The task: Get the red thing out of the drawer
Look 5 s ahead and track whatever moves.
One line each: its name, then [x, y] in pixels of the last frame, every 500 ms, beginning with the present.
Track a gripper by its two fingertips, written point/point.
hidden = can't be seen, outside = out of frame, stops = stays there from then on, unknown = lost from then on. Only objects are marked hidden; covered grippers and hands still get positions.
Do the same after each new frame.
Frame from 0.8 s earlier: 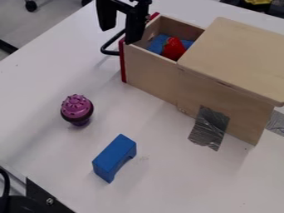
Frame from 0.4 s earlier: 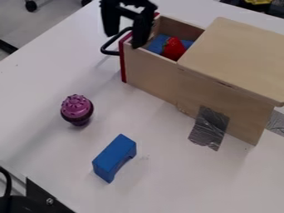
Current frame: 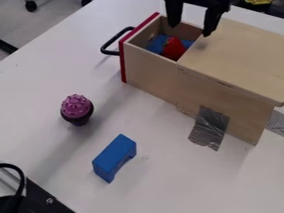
red toy strawberry: [174, 49] [174, 49] [174, 49] [174, 49] [174, 49] [174, 49] [174, 49] [173, 51] [173, 52] [174, 43] [173, 31]
black robot gripper: [173, 25]/[207, 35] [175, 38]/[210, 44] [165, 52]/[202, 55] [157, 44]/[192, 42] [158, 39]/[189, 35] [167, 41]/[195, 37] [160, 48]/[185, 44] [156, 57]/[182, 52] [160, 58]/[181, 52] [162, 47]/[184, 42] [160, 33]/[185, 30]

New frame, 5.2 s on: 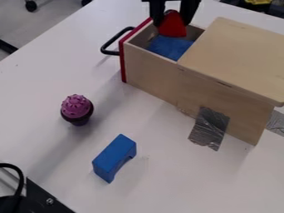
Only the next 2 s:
red toy strawberry: [172, 24] [147, 39] [114, 54] [114, 74] [113, 93]
black robot gripper: [158, 25]/[185, 24] [130, 39]/[162, 40] [97, 53]/[130, 56] [97, 72]/[129, 76] [97, 91]/[128, 95]

